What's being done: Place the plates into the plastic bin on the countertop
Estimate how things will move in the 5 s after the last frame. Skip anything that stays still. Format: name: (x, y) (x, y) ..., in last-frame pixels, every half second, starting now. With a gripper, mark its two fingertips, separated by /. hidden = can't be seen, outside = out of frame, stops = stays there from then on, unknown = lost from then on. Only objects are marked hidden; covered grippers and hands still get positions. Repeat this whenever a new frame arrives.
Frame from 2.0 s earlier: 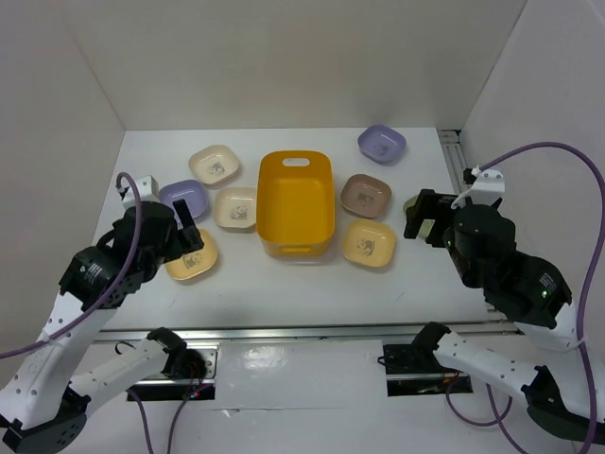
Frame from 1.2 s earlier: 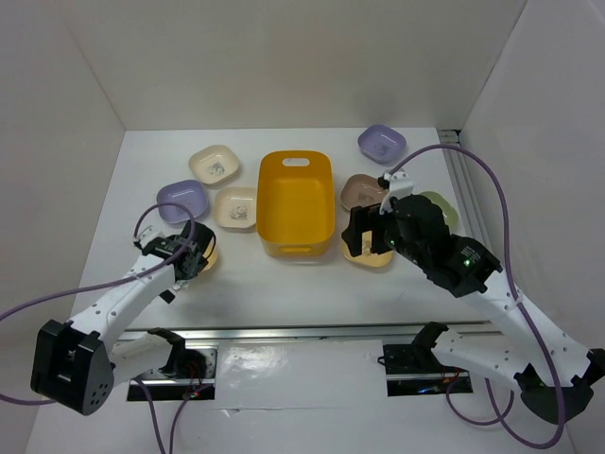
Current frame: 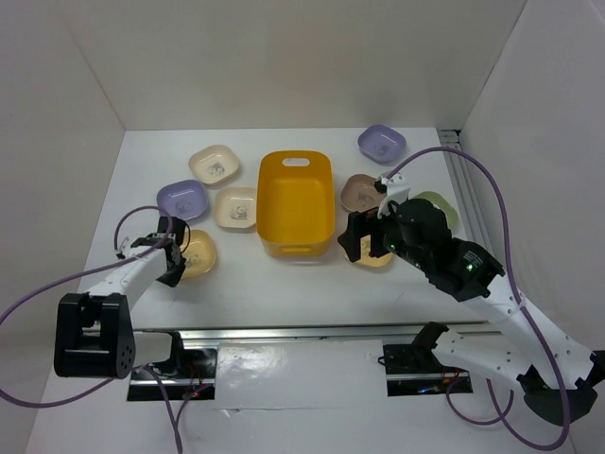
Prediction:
yellow square plate: (191, 254) (186, 237) (256, 193) (296, 174) (299, 183) (296, 198) stops
yellow square plate: (369, 243) (369, 243) (369, 243) (369, 243) (369, 243) (369, 243) (369, 243) (369, 242) (370, 239) (379, 215) (340, 180)
robot's left gripper: (172, 282)/(173, 279) (164, 262)/(165, 261) (221, 185)/(222, 184) (270, 182)/(271, 182) (272, 193)/(273, 193) (270, 182)/(293, 169) (250, 187)/(282, 177) (248, 205)/(281, 200) (240, 204)/(274, 198) (235, 206)/(269, 200) (193, 212)/(222, 194)
robot's right gripper: (339, 237)/(371, 224) (339, 235)/(371, 222) (347, 221)/(383, 212) (359, 211)/(397, 205) (360, 210)/(398, 204) (354, 227)/(390, 229) (372, 243)/(403, 253) (382, 250)/(399, 256) (395, 250)/(395, 251) (407, 221)/(407, 221) (381, 182)/(381, 182)

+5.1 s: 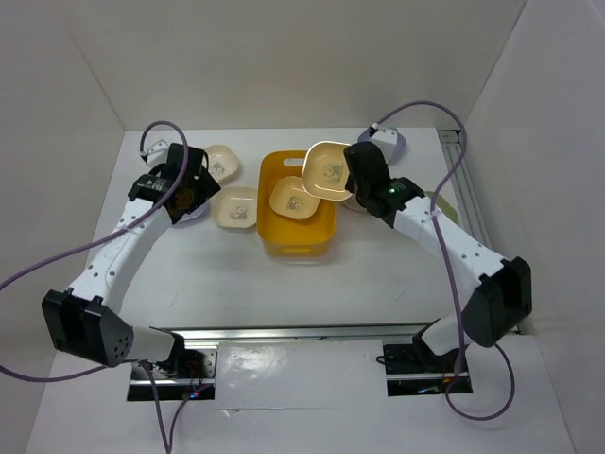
yellow square plate: (330, 171) (296, 181) (290, 188) (296, 195) stops
purple square plate: (183, 201) (183, 201) (183, 201) (183, 201) (183, 202) (182, 205) (193, 191) (243, 158) (290, 168) (292, 172) (298, 194)
robot's left gripper: (182, 210)/(209, 190) (169, 193)/(194, 171) (166, 195)/(191, 174) (148, 199)/(171, 176) (156, 228)/(176, 210) (162, 228)/(166, 224) (150, 208)/(150, 208) (225, 165)/(225, 165) (264, 176)/(264, 176) (267, 180)/(267, 180) (266, 190)/(287, 179)
robot's right gripper: (359, 176)/(359, 176) (318, 183)/(318, 183) (314, 184)/(315, 184) (286, 178)/(316, 183) (272, 188)/(304, 184) (284, 192)/(315, 188) (296, 183)/(328, 180) (321, 176)/(356, 175) (345, 175)/(380, 177) stops

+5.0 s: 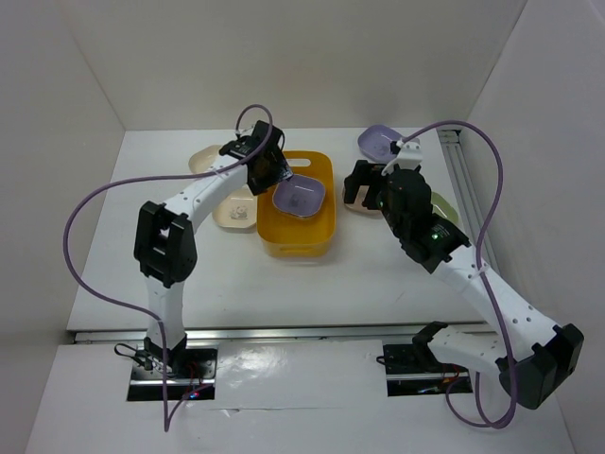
brown square plate: (367, 193) (367, 193) (367, 193) (367, 188) (363, 167) (334, 147) (312, 163) (299, 181) (299, 195) stops
cream square plate: (236, 208) (236, 208) (236, 208) (236, 208) (236, 208) (236, 208) (236, 208) (236, 208) (236, 208) (231, 206) (218, 195)
robot's left gripper: (266, 190)/(287, 179) (203, 191)/(228, 171) (185, 207)/(210, 187) (189, 207)/(214, 187) (189, 208)/(215, 188) (188, 210)/(214, 191) (181, 208)/(207, 188) (178, 215)/(205, 194) (184, 227)/(208, 207) (202, 226)/(214, 217) (194, 221)/(194, 221)
robot's right gripper: (347, 179)/(382, 181) (356, 201)/(385, 209) (369, 199)/(395, 208) (383, 200)/(383, 200) (396, 175)/(396, 175) (353, 163)/(353, 163) (321, 180)/(321, 180) (314, 183)/(323, 188) (287, 166)/(318, 176) (320, 159)/(353, 164) (324, 161)/(357, 164)

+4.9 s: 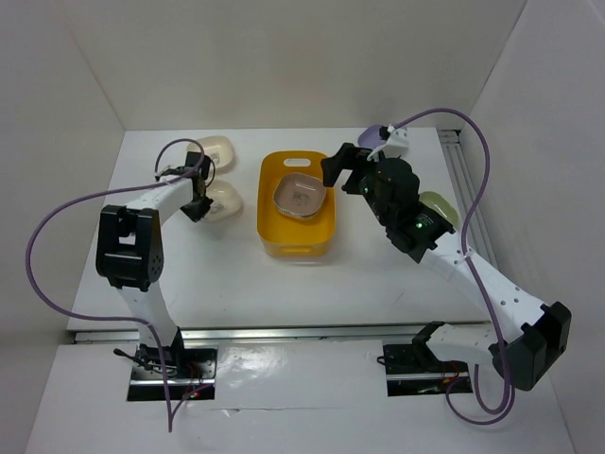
cream square plate: (218, 201) (240, 176) (291, 171) (300, 176) (302, 179) (301, 190) stops
cream square plate: (211, 154) (211, 154) (211, 154) (211, 154) (211, 154) (211, 154) (211, 154) (211, 154) (211, 154) (214, 152) (214, 173)
robot's left gripper: (199, 218)/(199, 218) (206, 186)/(206, 186) (273, 185)/(273, 185) (283, 201)/(283, 201) (287, 202)/(288, 201) (286, 205)/(300, 184) (200, 143)/(219, 117) (156, 160)/(172, 139) (186, 166)/(201, 149) (191, 176)/(202, 164) (199, 186)/(199, 186)
robot's right gripper: (324, 160)/(357, 163) (337, 160)/(371, 164) (348, 163)/(382, 167) (351, 165)/(385, 171) (352, 167)/(386, 171) (351, 169)/(385, 173) (347, 177)/(381, 180) (342, 191)/(374, 192) (342, 192)/(375, 194) (343, 192)/(375, 194) (347, 191)/(380, 193)

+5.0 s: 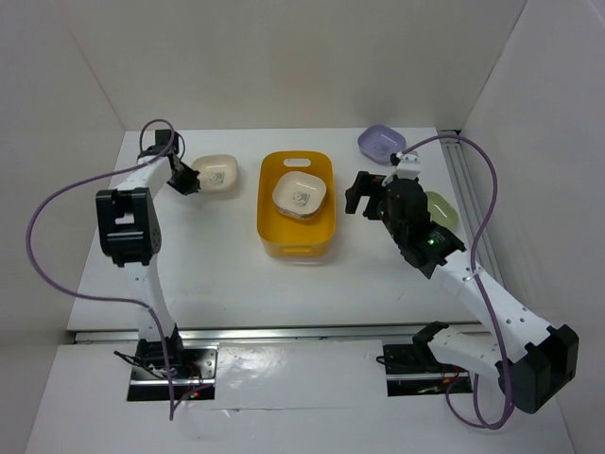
cream square plate: (214, 174) (281, 154) (305, 181) (300, 191) stops
green square plate: (431, 214) (431, 214) (431, 214) (431, 214) (430, 214) (429, 214) (424, 212) (399, 192) (351, 145) (311, 168) (297, 188)
robot's left gripper: (199, 188)/(199, 188) (259, 168)/(259, 168) (282, 195)/(282, 195) (273, 194)/(290, 185) (275, 194)/(305, 181) (268, 226)/(299, 219) (254, 221)/(285, 213) (237, 226)/(267, 216) (228, 228)/(258, 215) (235, 235)/(264, 222) (231, 237)/(260, 224)
robot's right gripper: (348, 191)/(382, 194) (364, 190)/(397, 196) (363, 194)/(396, 200) (362, 195)/(396, 200) (421, 228)/(446, 250) (426, 222)/(447, 244) (430, 233)/(437, 239) (417, 218)/(417, 218) (376, 163)/(376, 163) (327, 180)/(327, 180) (303, 175)/(323, 189)

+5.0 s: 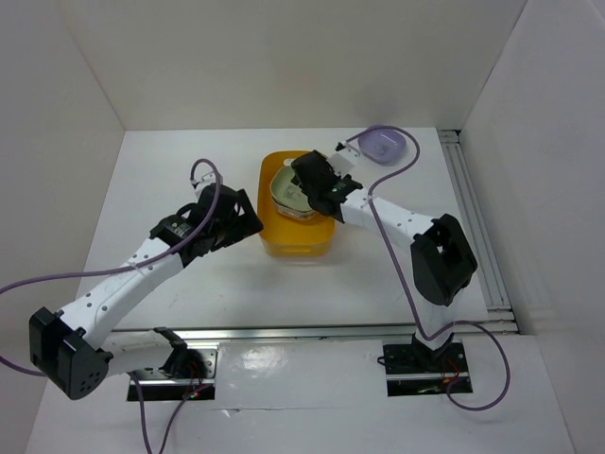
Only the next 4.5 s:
purple square plate: (382, 144) (382, 144) (382, 144) (383, 149) (373, 154) (337, 145) (296, 164) (298, 185) stops
robot's left gripper: (231, 237)/(260, 224) (226, 235)/(255, 222) (226, 236)/(255, 223) (222, 237)/(251, 224) (219, 239)/(249, 226) (219, 242)/(248, 229) (217, 246)/(246, 232) (214, 248)/(243, 234) (214, 249)/(242, 234) (200, 239)/(231, 225)
robot's right gripper: (303, 175)/(323, 189) (369, 144)/(393, 160) (390, 144)/(412, 156) (400, 162)/(403, 164) (400, 175)/(400, 175) (363, 164)/(363, 164) (319, 178)/(319, 178) (316, 195)/(318, 196) (289, 180)/(318, 197) (327, 187)/(364, 194)

